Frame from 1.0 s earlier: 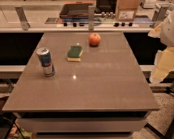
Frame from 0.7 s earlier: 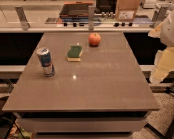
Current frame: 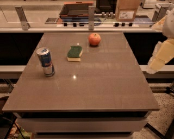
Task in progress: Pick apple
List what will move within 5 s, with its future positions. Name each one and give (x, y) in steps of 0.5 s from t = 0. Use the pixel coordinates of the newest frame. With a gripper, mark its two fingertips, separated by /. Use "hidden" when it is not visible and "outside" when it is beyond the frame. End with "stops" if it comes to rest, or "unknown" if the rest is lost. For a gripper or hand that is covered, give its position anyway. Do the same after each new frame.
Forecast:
robot gripper: (150, 71)/(153, 28) (140, 61)/(154, 26) (127, 55)/(150, 27) (111, 53)/(135, 29) (110, 51)/(133, 30) (102, 48)/(123, 30) (99, 45)/(118, 30) (97, 44)/(114, 30) (93, 43)/(110, 31) (88, 43)/(104, 31) (86, 42)/(100, 31)

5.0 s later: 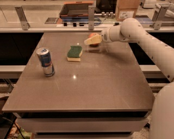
robot gripper: (86, 42)/(100, 31) (86, 43)/(99, 34) (86, 43)/(97, 34) (87, 42)/(94, 36) (87, 41)/(92, 36) stops

